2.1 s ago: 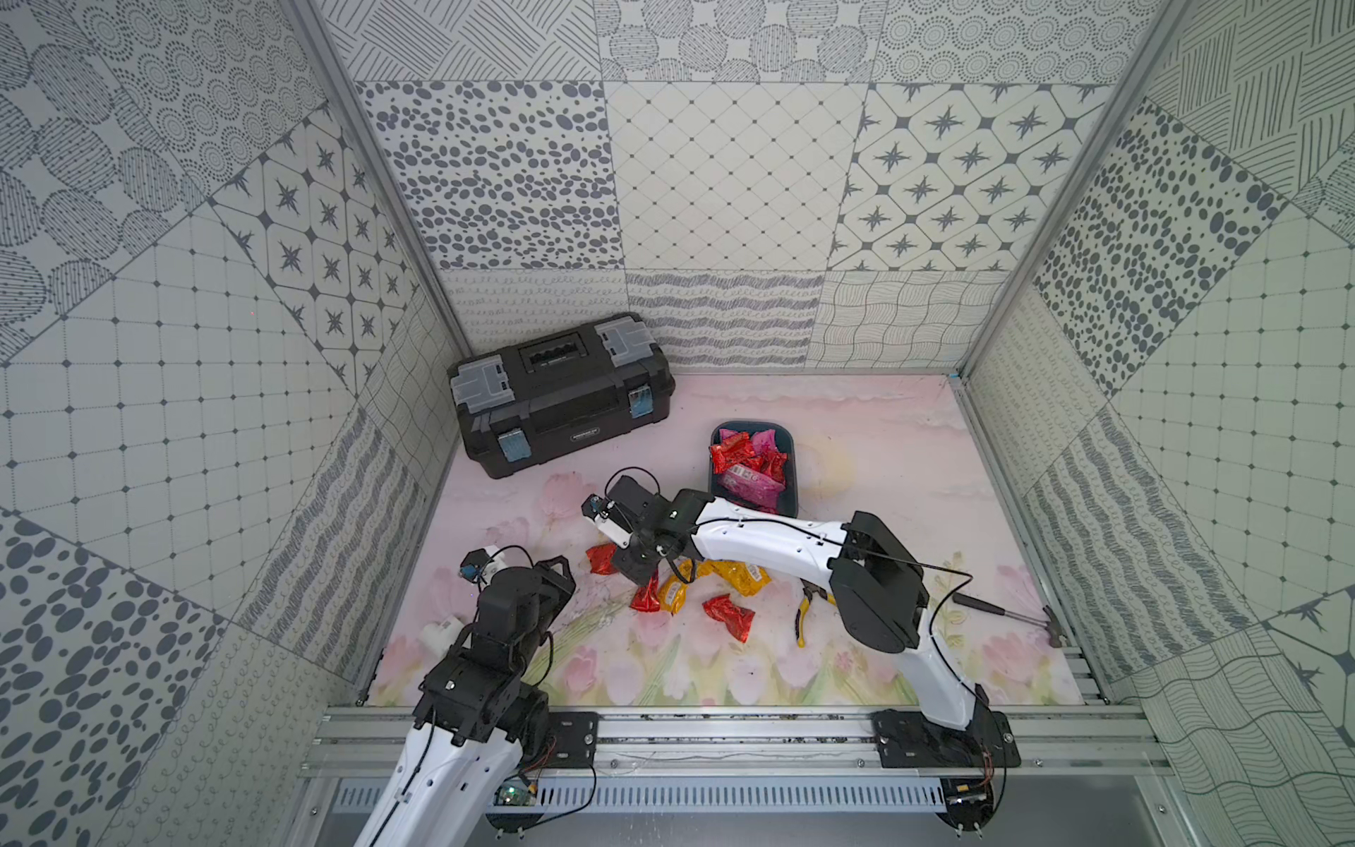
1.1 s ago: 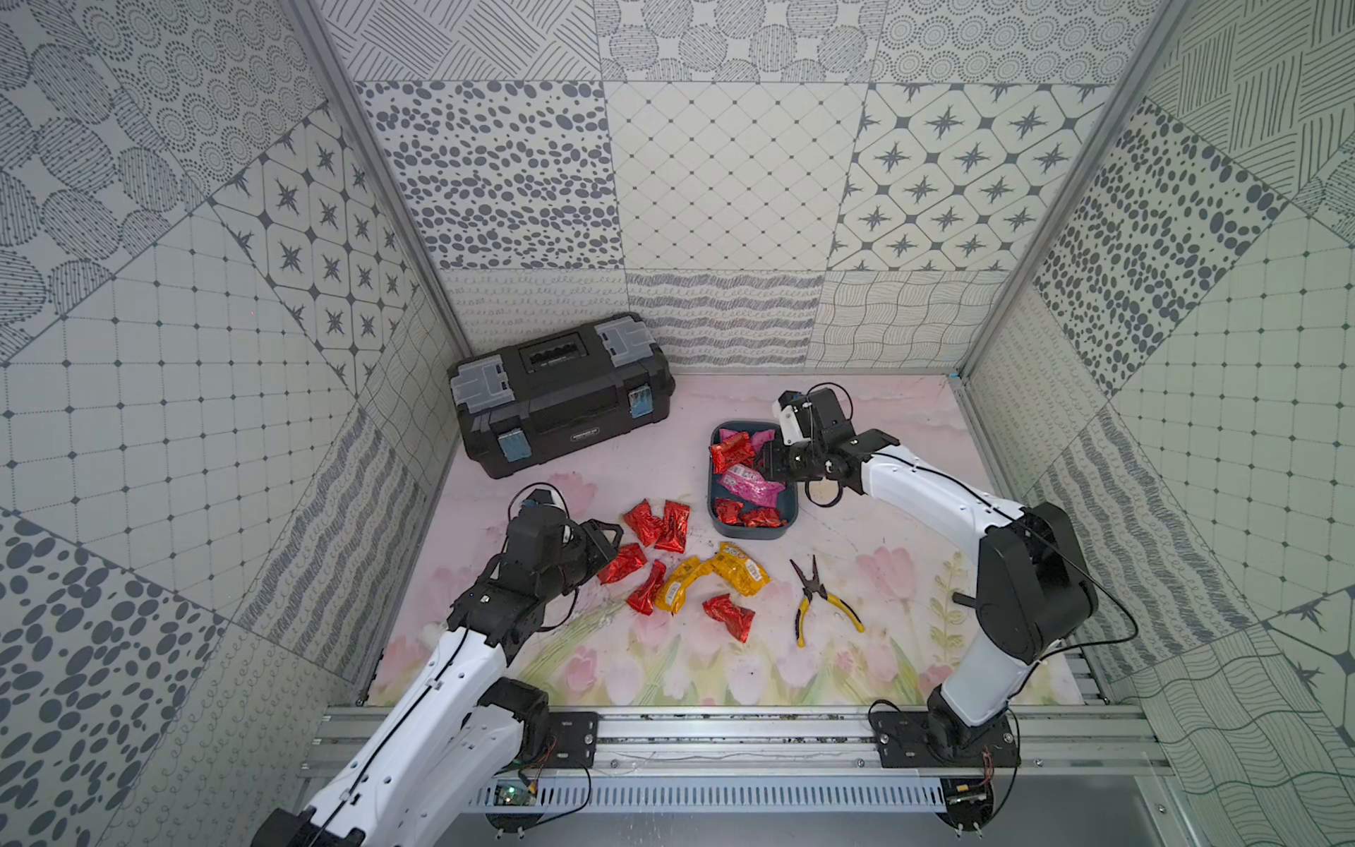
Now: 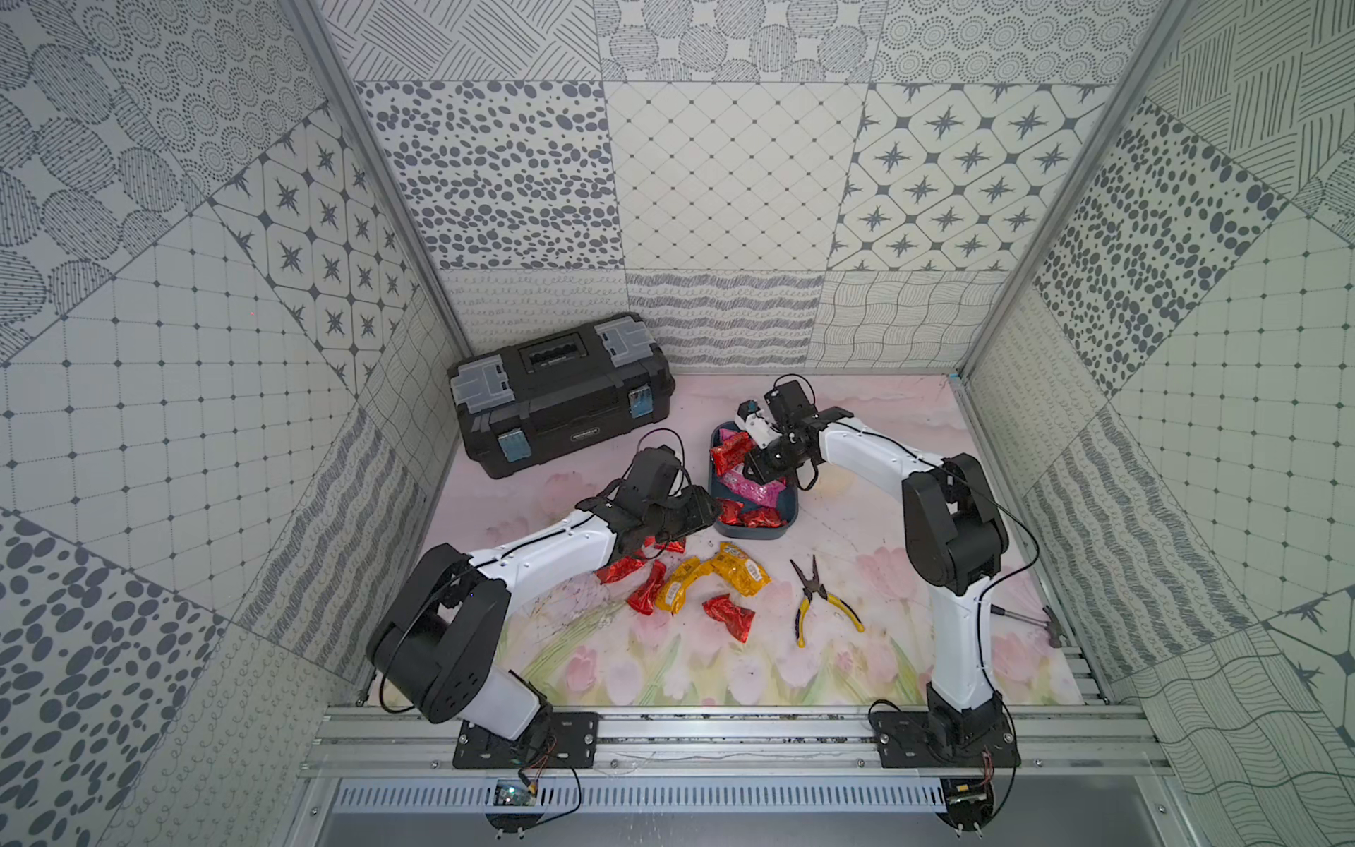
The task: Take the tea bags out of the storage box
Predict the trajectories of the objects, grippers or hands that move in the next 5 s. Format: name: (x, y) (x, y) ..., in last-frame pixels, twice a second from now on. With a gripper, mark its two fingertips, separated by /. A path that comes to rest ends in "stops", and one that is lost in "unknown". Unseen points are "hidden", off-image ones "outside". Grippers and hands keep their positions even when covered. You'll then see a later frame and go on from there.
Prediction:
pink tea bag: (752, 487) (756, 489) (775, 489) (777, 485) (769, 495) (710, 539) (651, 582) (603, 616) stops
red tea bag: (730, 455) (730, 457) (733, 481) (735, 483) stops
left gripper: (711, 504)/(714, 517) (716, 500)/(718, 512) (716, 493)/(720, 506) (720, 498)/(722, 508) (724, 498)/(728, 508) (672, 515)/(679, 528) (620, 532)/(630, 548) (589, 541)/(601, 558) (649, 518)/(656, 535) (710, 509)/(712, 524) (726, 510)/(728, 521)
right gripper: (749, 476)/(752, 464) (758, 476)/(760, 468) (779, 481)/(779, 472) (785, 479)/(785, 470) (775, 489)/(775, 481) (720, 524)/(720, 512) (666, 559)/(666, 544) (647, 565)/(647, 549) (746, 480)/(748, 465) stops

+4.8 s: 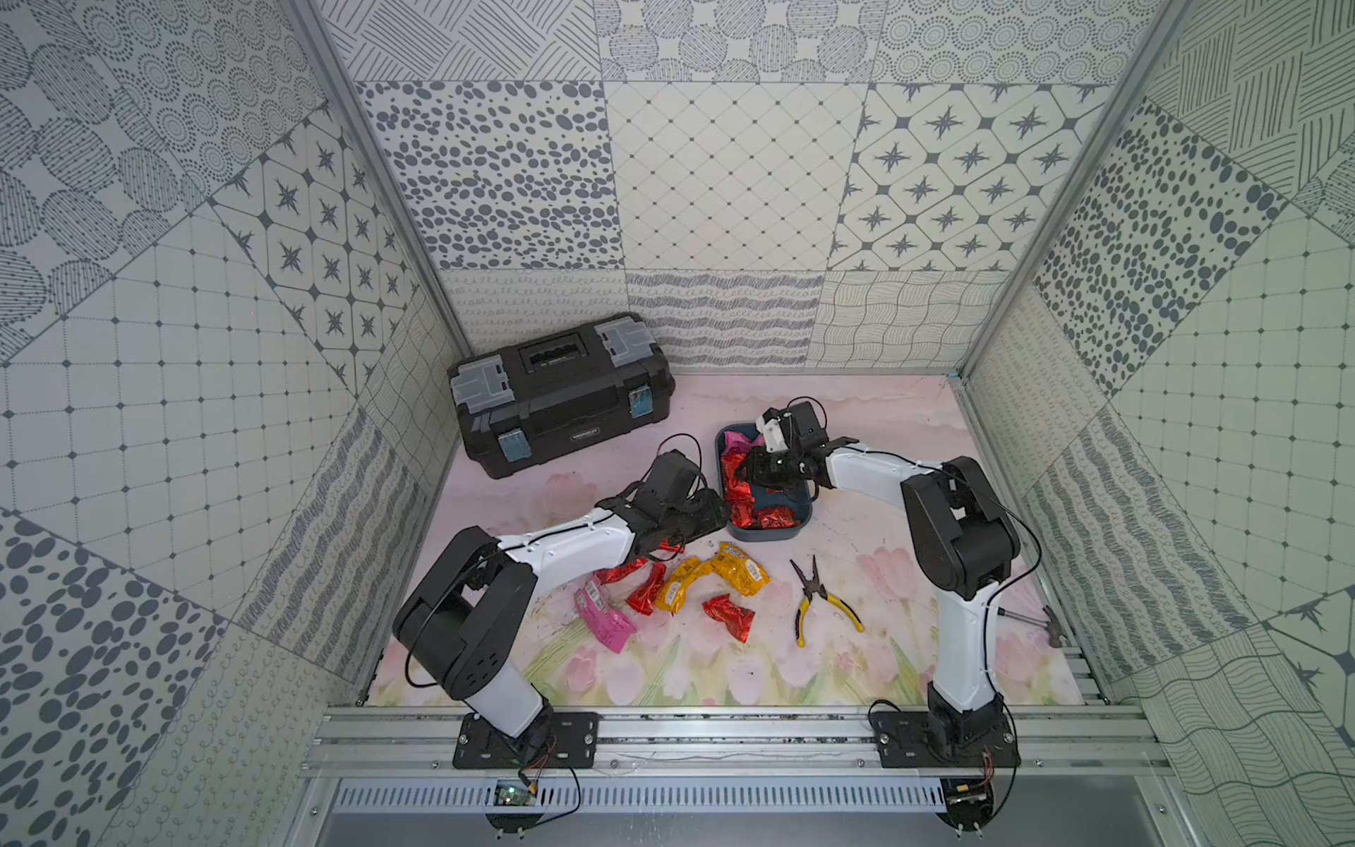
red tea bag: (737, 485) (754, 479) (783, 472) (758, 488) (732, 504) (711, 517) stops
red tea bag: (743, 510) (747, 515) (760, 512) hidden hidden hidden hidden hidden (767, 500) (784, 475) (777, 480)
red tea bag: (775, 517) (779, 517) (792, 510) hidden hidden hidden hidden hidden (793, 507) (799, 505) (805, 513)
left gripper: (724, 510)/(726, 521) (728, 510)/(730, 521) (737, 508)/(741, 519) (706, 509)/(711, 522) (675, 510)/(681, 525) (656, 509)/(662, 526) (685, 502)/(690, 517) (714, 495)/(718, 509) (738, 490)/(742, 502) stops
right gripper: (741, 479)/(743, 466) (758, 472)/(760, 464) (792, 474)/(792, 466) (763, 490)/(764, 480) (734, 506)/(736, 495) (715, 518)/(717, 506) (732, 514)/(736, 503) (749, 509)/(755, 500) (769, 501)/(776, 493) (794, 483)/(794, 475) (786, 485)/(786, 477)

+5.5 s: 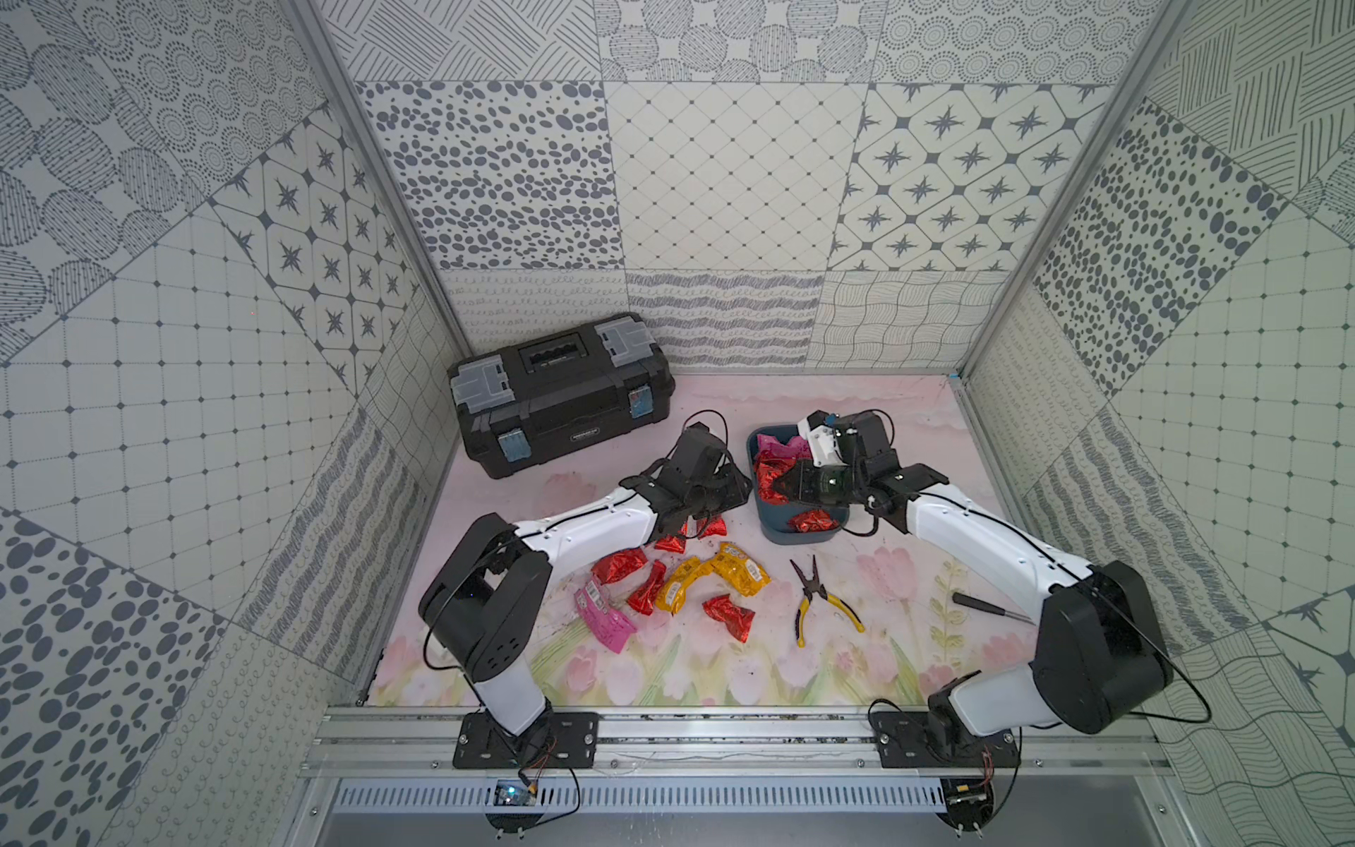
red tea bag: (771, 485) (709, 476) (692, 482) (688, 483) hidden hidden hidden hidden hidden (688, 483) hidden
red tea bag: hidden hidden hidden (811, 481) (811, 481) (811, 481) (811, 481) (811, 481) (828, 483) (828, 485) (766, 479)
left gripper: (745, 483)/(747, 498) (667, 485)/(671, 502) (658, 495)/(662, 512) (689, 493)/(691, 509) (737, 490)/(739, 505) (755, 492)/(757, 505) (762, 493)/(764, 506) (766, 491)/(769, 504) (769, 498)/(771, 508) (775, 502)/(777, 512) (735, 502)/(735, 519)
right gripper: (777, 487)/(777, 479) (716, 479)/(716, 470) (698, 479)/(700, 465) (759, 455)/(761, 440) (797, 471)/(808, 466) (801, 474)/(815, 474) (800, 472)/(815, 474) (805, 474)/(813, 474) (828, 479)/(830, 470) (836, 489)/(836, 481) (775, 481)/(775, 472)

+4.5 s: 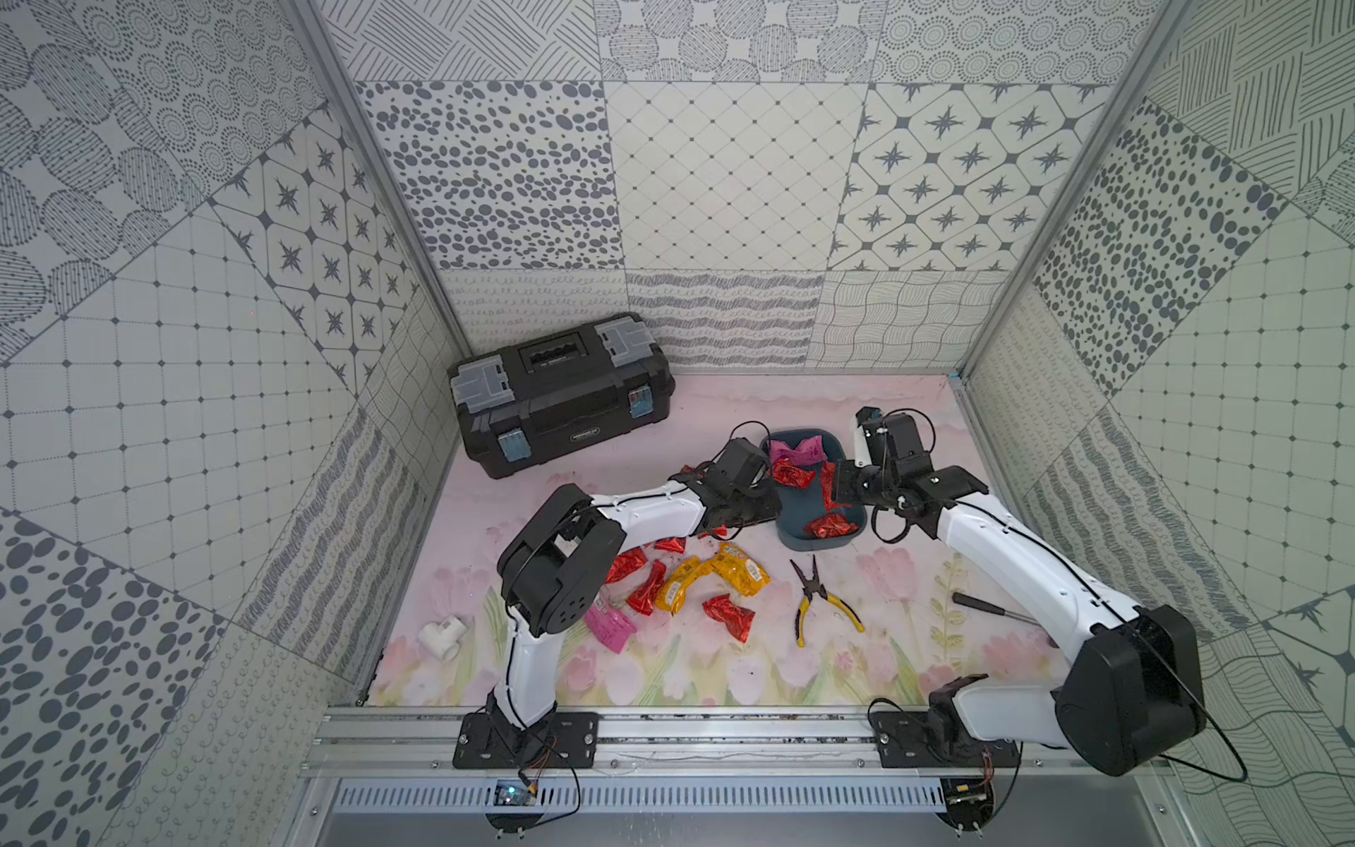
red tea bag: (828, 485) (766, 479) (749, 504) (739, 519) (739, 519) (739, 519) (739, 519) (739, 519) (739, 519) (739, 519) hidden
red tea bag: (830, 525) (830, 525) (830, 525) (830, 525) (830, 526) (829, 528) (828, 524) (801, 503) (715, 493) (634, 505) (598, 524)
left gripper: (775, 502)/(777, 512) (735, 502)/(735, 519) (702, 515)/(702, 532) (702, 516)/(702, 533) (751, 507)/(751, 521) (782, 506)/(782, 517) (787, 505)/(787, 515) (758, 500)/(758, 513) (666, 504)/(671, 520) (582, 520)/(594, 537) (556, 538)/(570, 555)
right gripper: (836, 489)/(836, 481) (775, 481)/(775, 472) (748, 503)/(754, 496) (771, 495)/(777, 485) (815, 498)/(826, 491) (822, 522)/(837, 524) (826, 519)/(835, 519) (805, 498)/(811, 497) (716, 489)/(723, 487) (628, 501)/(638, 501) (590, 516)/(604, 519)

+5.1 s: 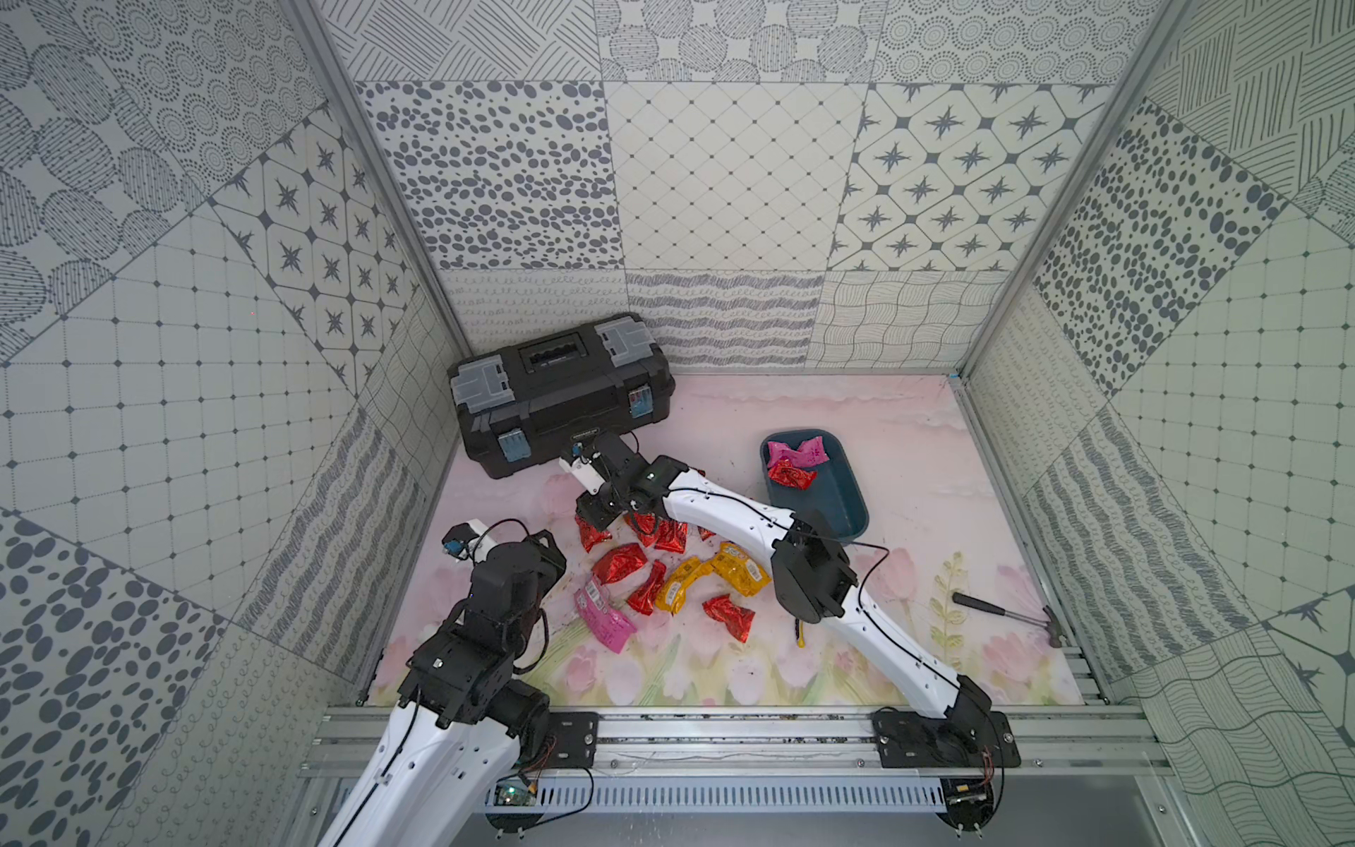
pink tea bag: (796, 453) (796, 453) (796, 453) (799, 452) hidden hidden (815, 461) (821, 464) (830, 465) stops
left gripper: (550, 542)/(565, 559) (642, 512)/(653, 529) (734, 482)/(742, 499) (790, 470)/(800, 482) (804, 470)/(818, 479) (804, 474)/(819, 481) (802, 481)/(819, 485) (802, 487)/(819, 489) (806, 489)/(819, 489) (803, 488)/(815, 488) (768, 480)/(778, 479)
right gripper: (582, 519)/(597, 523) (696, 503)/(706, 500) (810, 487)/(814, 477) (849, 478)/(852, 467) (847, 482)/(852, 471) (847, 498)/(852, 488) (847, 514)/(854, 505) (853, 523)/(860, 515) (857, 528)/(863, 520) (861, 518)/(867, 509) (868, 507)/(874, 499)

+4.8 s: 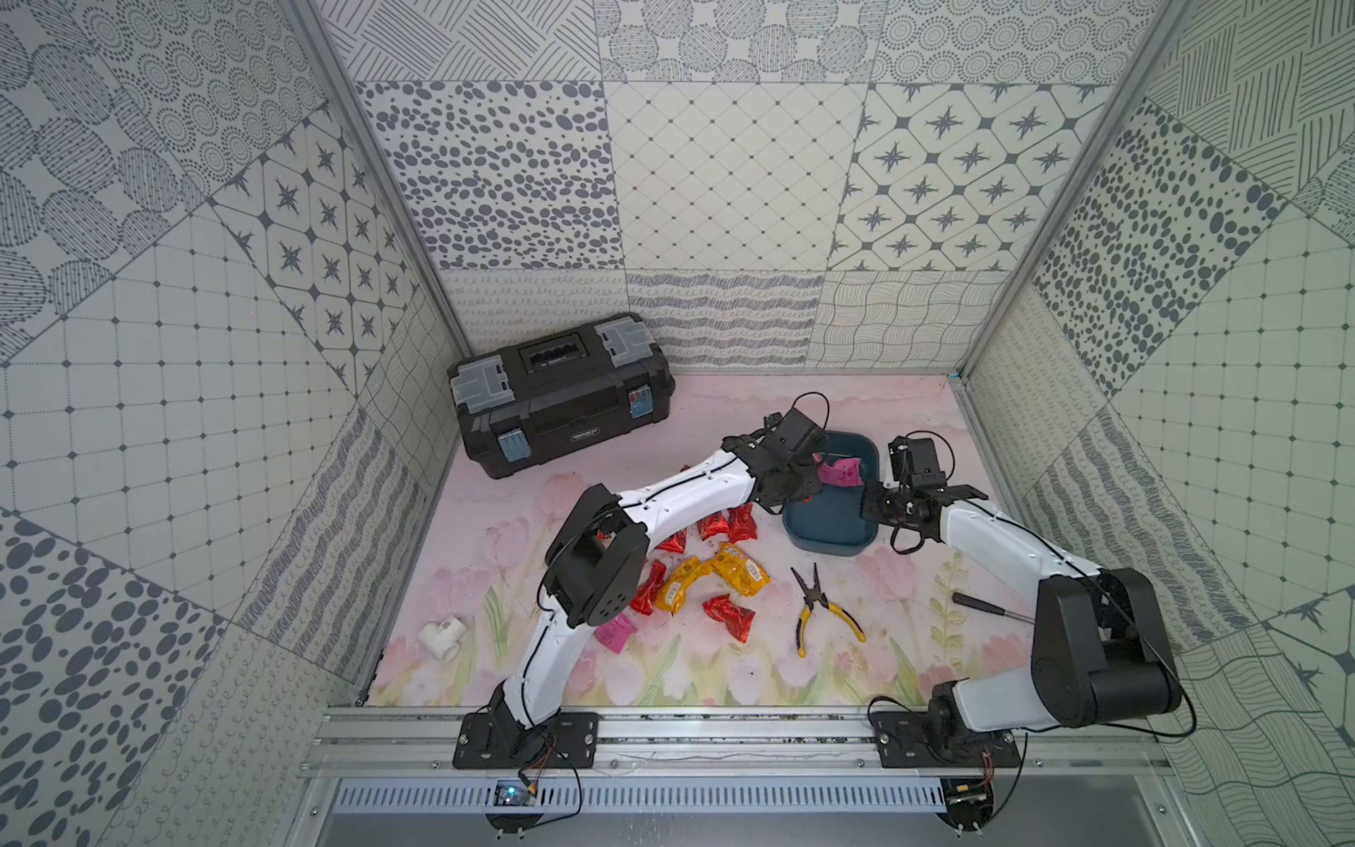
pink tea bag: (832, 470) (836, 470) (836, 470) (836, 470) (836, 470) (836, 470) (836, 460) (836, 451) (808, 461) (760, 485) (756, 483)
red tea bag: hidden (722, 474) (668, 475) (652, 483) stops
left gripper: (800, 487)/(811, 487) (720, 470)/(728, 468) (668, 473)/(678, 470) (646, 481)/(661, 476) (638, 484)/(651, 486) (631, 487)/(641, 495) (625, 480)/(634, 491) (619, 473)/(627, 487) (611, 478)/(620, 493) (603, 491)/(612, 506) (601, 493)/(610, 508)
right gripper: (864, 508)/(870, 500) (874, 506)/(881, 498) (877, 503)/(883, 494) (885, 495)/(889, 479) (856, 483)/(864, 476) (828, 470)/(838, 474) (830, 462)/(839, 465) (831, 454)/(840, 457) (804, 461)/(810, 459) (756, 479)/(758, 470) (764, 472)/(766, 455)

